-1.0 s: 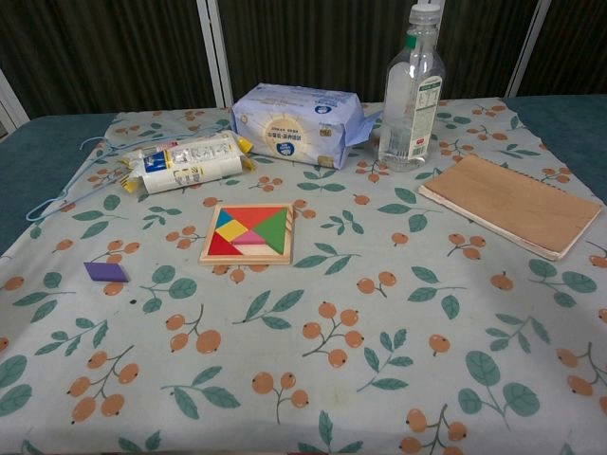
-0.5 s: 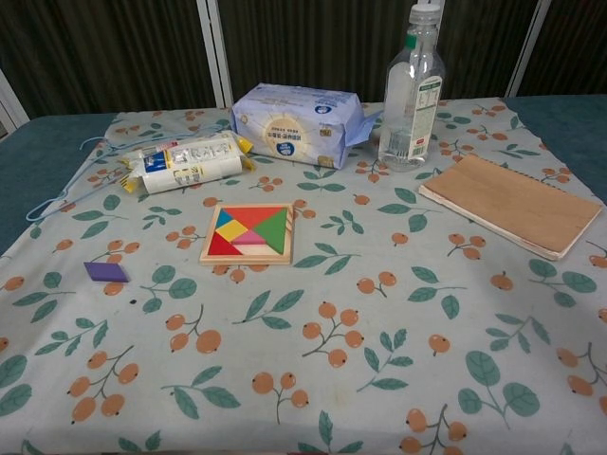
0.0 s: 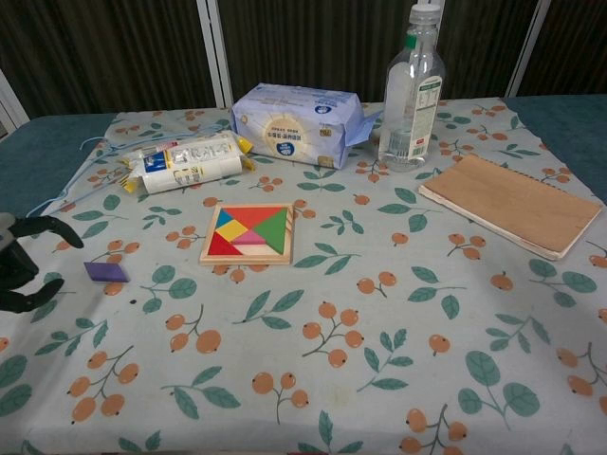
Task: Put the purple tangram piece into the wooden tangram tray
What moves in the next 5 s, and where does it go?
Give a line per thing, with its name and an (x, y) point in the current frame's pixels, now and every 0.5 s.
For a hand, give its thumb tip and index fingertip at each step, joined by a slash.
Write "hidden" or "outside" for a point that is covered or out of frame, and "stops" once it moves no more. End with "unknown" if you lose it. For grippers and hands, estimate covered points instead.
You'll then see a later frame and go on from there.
purple parallelogram tangram piece: (106, 272) (106, 272) (106, 272) (111, 267) (148, 250) (244, 239) (254, 233) (255, 237) (256, 245) stops
five-fingered robot hand: (62, 282)/(81, 246) (104, 285)/(119, 253) (105, 281)/(116, 259) (111, 277)/(119, 258) (149, 260)/(156, 240) (244, 248)/(246, 229) (256, 242)/(255, 224) (257, 245)/(256, 227) (258, 249)/(258, 229) (262, 246)/(263, 225) (128, 228)/(146, 168)

